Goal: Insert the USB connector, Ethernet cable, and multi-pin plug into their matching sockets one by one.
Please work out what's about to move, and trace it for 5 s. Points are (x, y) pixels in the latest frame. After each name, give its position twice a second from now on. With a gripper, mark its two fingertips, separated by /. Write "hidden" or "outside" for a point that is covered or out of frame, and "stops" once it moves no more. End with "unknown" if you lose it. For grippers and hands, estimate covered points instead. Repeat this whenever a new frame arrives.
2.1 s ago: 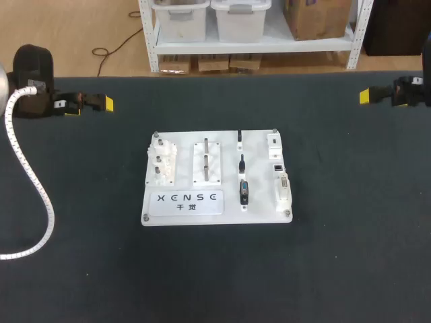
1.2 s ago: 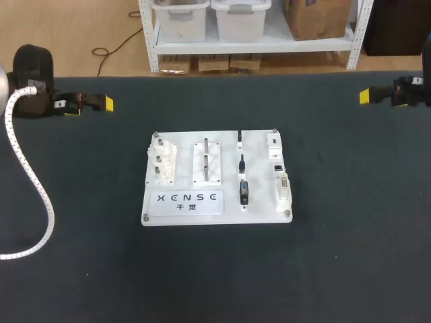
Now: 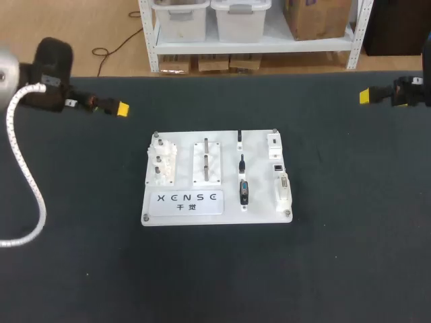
robot's left gripper: (99, 105)/(126, 112) (130, 98)/(144, 118) (144, 104)/(150, 129) (147, 120)/(149, 149) (151, 122)/(153, 151) (162, 137)/(165, 166) (171, 136)/(174, 165) stops
robot's right gripper: (362, 100)/(391, 102) (362, 100)/(391, 102) (362, 100)/(391, 102) (362, 100)/(391, 102) (362, 100)/(391, 102) (362, 100)/(391, 102) (362, 100)/(391, 102) (362, 100)/(391, 102) (362, 100)/(391, 102) (306, 92)/(339, 95) (245, 109)/(281, 111)

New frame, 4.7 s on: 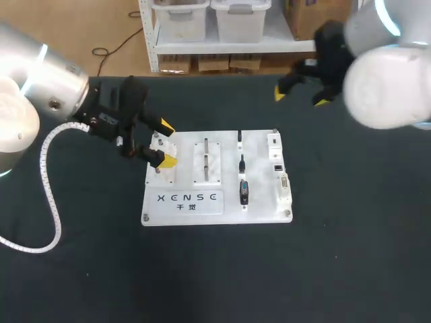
small black USB connector: (240, 136) (240, 136) (240, 136) (240, 136) (240, 136) (240, 136) (240, 136) (239, 136) (241, 132) (249, 129) (262, 132)
robot's right gripper: (280, 98)/(314, 103) (232, 119)/(269, 119) (226, 128)/(262, 127) (228, 136)/(265, 136) (228, 137)/(266, 137) (228, 139)/(266, 138) (229, 138)/(263, 137) (240, 138)/(247, 138) (238, 134)/(241, 133) (257, 129)/(260, 129) (271, 133)/(274, 133)

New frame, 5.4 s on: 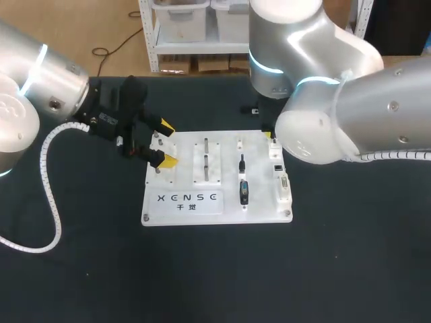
robot's right gripper: (273, 135)/(277, 135) (276, 135)/(279, 135) (275, 138)/(279, 138) (276, 139)/(280, 139) (277, 139)/(281, 139) (276, 140)/(280, 140) (276, 140)/(280, 140) (278, 141)/(282, 141) (274, 140)/(279, 140) (250, 136)/(283, 135) (236, 161)/(277, 160)

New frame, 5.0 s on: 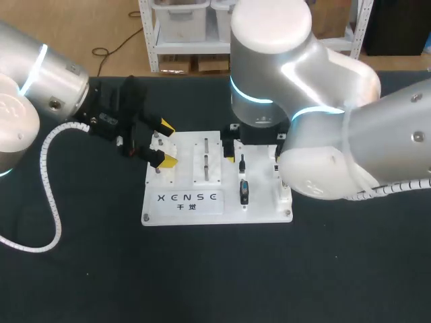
black Ethernet plug: (242, 164) (242, 164) (247, 157) (253, 150) (267, 152) (279, 155) (280, 158) (281, 160) (280, 162) (278, 164) hidden
robot's right gripper: (236, 161)/(277, 160) (239, 167)/(262, 166) (241, 166)/(247, 166) (252, 152)/(258, 152) (275, 157)/(281, 157) (277, 158)/(283, 158) (278, 160)/(284, 160) (279, 164)/(285, 164) (276, 159)/(283, 159) (241, 161)/(278, 160) (227, 190)/(270, 191)

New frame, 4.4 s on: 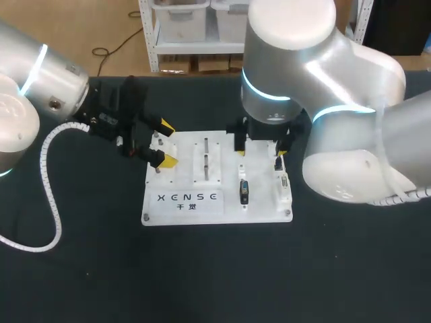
black and blue multi-pin plug: (244, 192) (244, 192) (244, 192) (245, 188) (251, 182) (272, 171) (284, 174) (285, 175) stops
robot's right gripper: (247, 153)/(278, 153) (228, 188)/(271, 189) (229, 192)/(263, 193) (238, 192)/(249, 192) (245, 179)/(253, 180) (272, 170)/(280, 170) (282, 172)/(290, 173) stops

